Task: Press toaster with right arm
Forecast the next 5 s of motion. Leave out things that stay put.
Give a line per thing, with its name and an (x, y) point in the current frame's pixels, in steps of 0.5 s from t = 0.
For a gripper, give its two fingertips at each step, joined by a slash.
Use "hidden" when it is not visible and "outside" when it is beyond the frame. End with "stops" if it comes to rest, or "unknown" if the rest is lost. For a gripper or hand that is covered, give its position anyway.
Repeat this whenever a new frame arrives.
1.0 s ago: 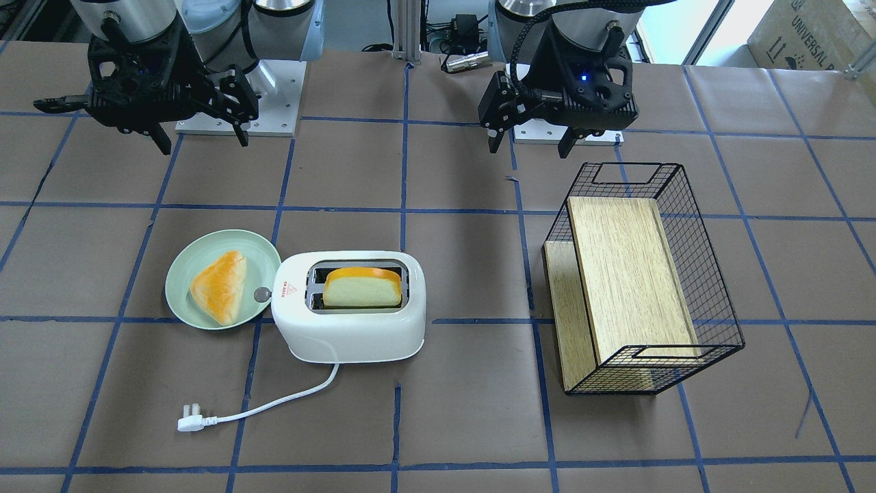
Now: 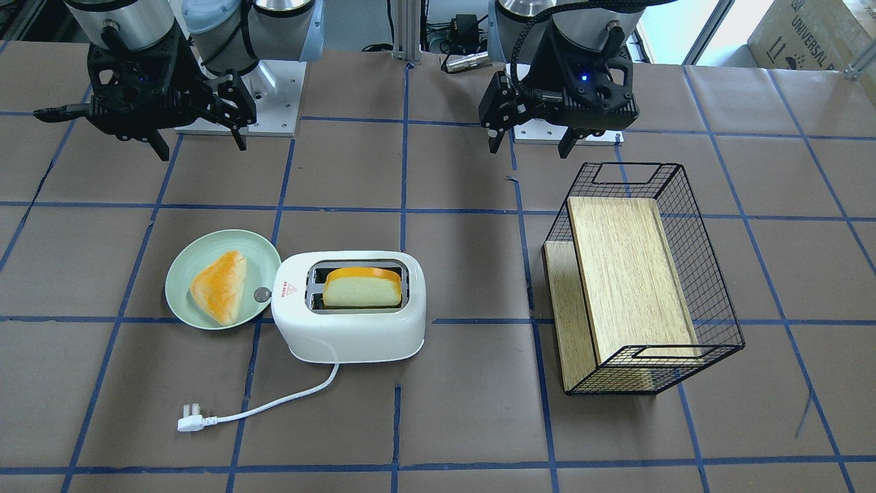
left gripper: (166, 159)/(244, 149) (182, 199)/(234, 193) (198, 240)/(224, 236) (216, 275)/(223, 274) (240, 293)/(247, 292) (250, 292)/(256, 291) (259, 292)/(264, 290) stops

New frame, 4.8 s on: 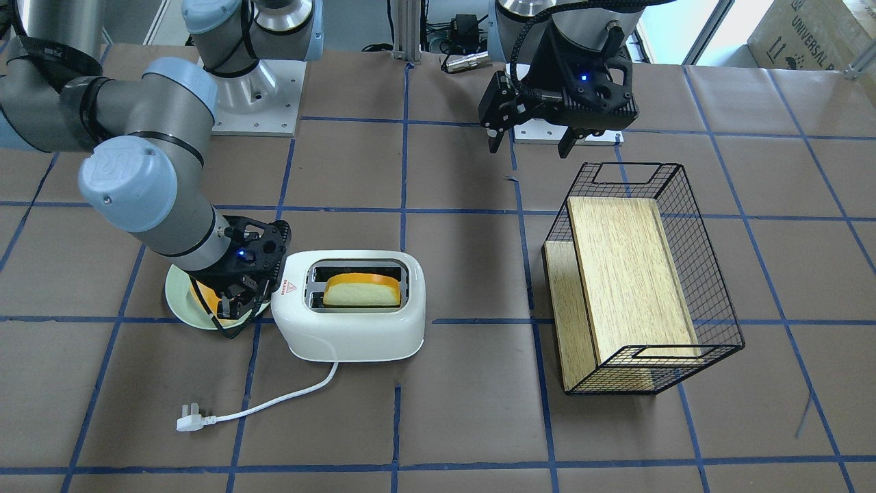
left gripper: (259, 296)/(264, 294) (260, 300)/(265, 298) (262, 305)/(267, 304) (263, 309)/(269, 308) (264, 312)/(270, 310) (265, 314)/(271, 312) (265, 316)/(270, 314) (245, 292)/(267, 284) (196, 230)/(260, 206) (183, 198)/(259, 173) (182, 178)/(259, 157)

